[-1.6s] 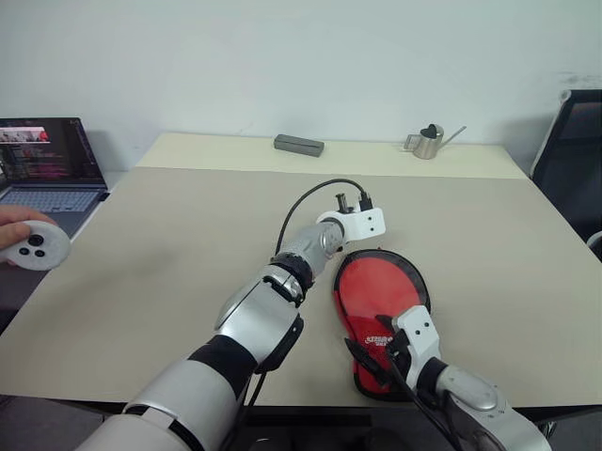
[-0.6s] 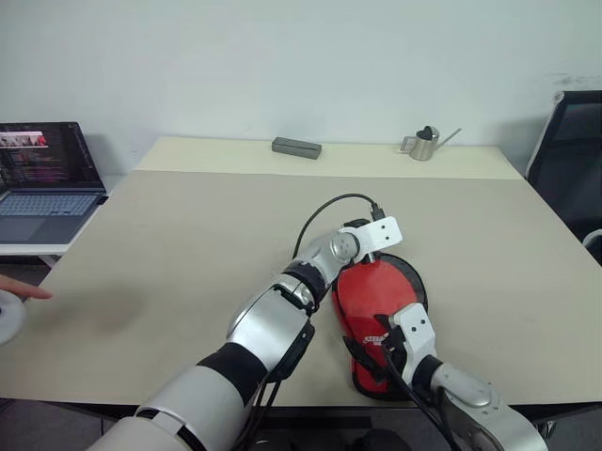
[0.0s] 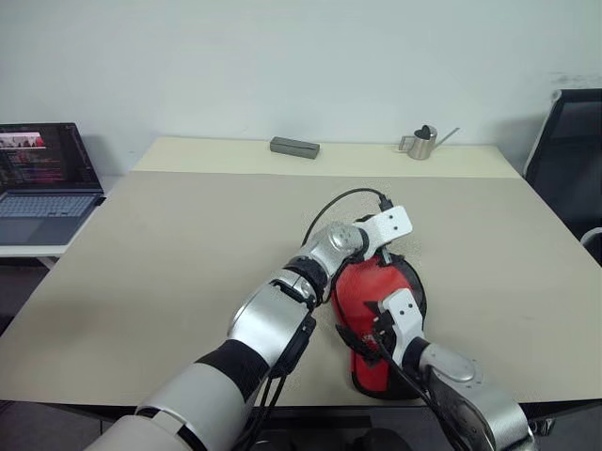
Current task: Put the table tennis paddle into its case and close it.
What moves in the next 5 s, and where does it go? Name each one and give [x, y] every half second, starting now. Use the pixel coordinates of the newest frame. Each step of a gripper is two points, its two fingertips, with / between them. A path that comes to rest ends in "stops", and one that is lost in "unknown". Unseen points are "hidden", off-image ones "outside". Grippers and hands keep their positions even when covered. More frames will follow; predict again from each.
white plush zipper charm: hidden hidden hidden [369, 233] [370, 233] [372, 232] [370, 233] [366, 233] [362, 233] [368, 230] [383, 231]
left gripper: [376, 225]/[391, 252] [347, 229]/[361, 261] [318, 234]/[331, 271] [311, 239]/[325, 280] [340, 254]/[354, 293] [369, 268]/[383, 307] [381, 272]/[394, 309] stops
right gripper: [364, 303]/[335, 325] [384, 291]/[361, 317] [405, 279]/[386, 309] [426, 256]/[413, 291] [429, 238]/[415, 269] [432, 220]/[416, 248] [416, 210]/[400, 233] [386, 222]/[376, 237] [357, 234]/[351, 242] [361, 233]/[357, 239] [378, 233]/[375, 239]

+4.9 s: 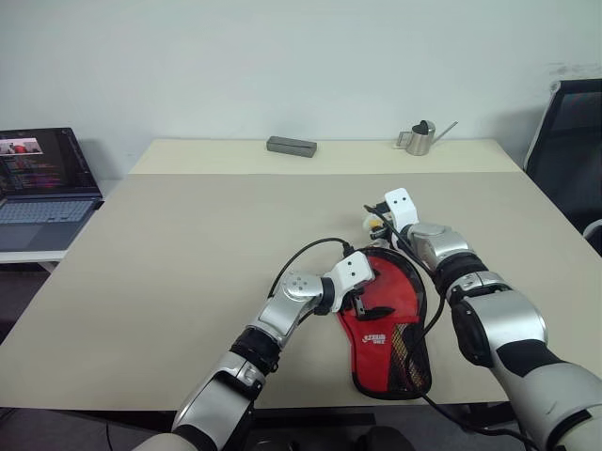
red and black paddle case: [385, 320] [388, 322] [391, 323] [395, 325] [407, 335] [407, 339] [410, 343] [413, 346] [414, 348] [410, 344] [405, 341]
white plush zipper charm: [377, 226] [405, 250] [432, 274] [461, 303] [476, 355] [460, 370] [457, 401] [455, 431] [453, 449] [452, 444] [451, 440]
left gripper: [380, 273]/[395, 310] [383, 274]/[398, 311] [387, 275]/[401, 312] [391, 276]/[405, 314] [405, 284]/[418, 324] [408, 287]/[420, 327] [414, 291]/[422, 332] [419, 295]/[425, 338] [421, 297]/[426, 340] [415, 294]/[421, 336] [408, 291]/[417, 333]
right gripper: [373, 229]/[370, 235] [402, 250]/[398, 257] [431, 272]/[427, 279] [461, 297]/[456, 306] [481, 350]/[476, 365] [465, 365]/[460, 379] [465, 393]/[460, 406] [465, 422]/[459, 434] [464, 429]/[457, 440] [456, 373]/[451, 390] [448, 316]/[445, 339]

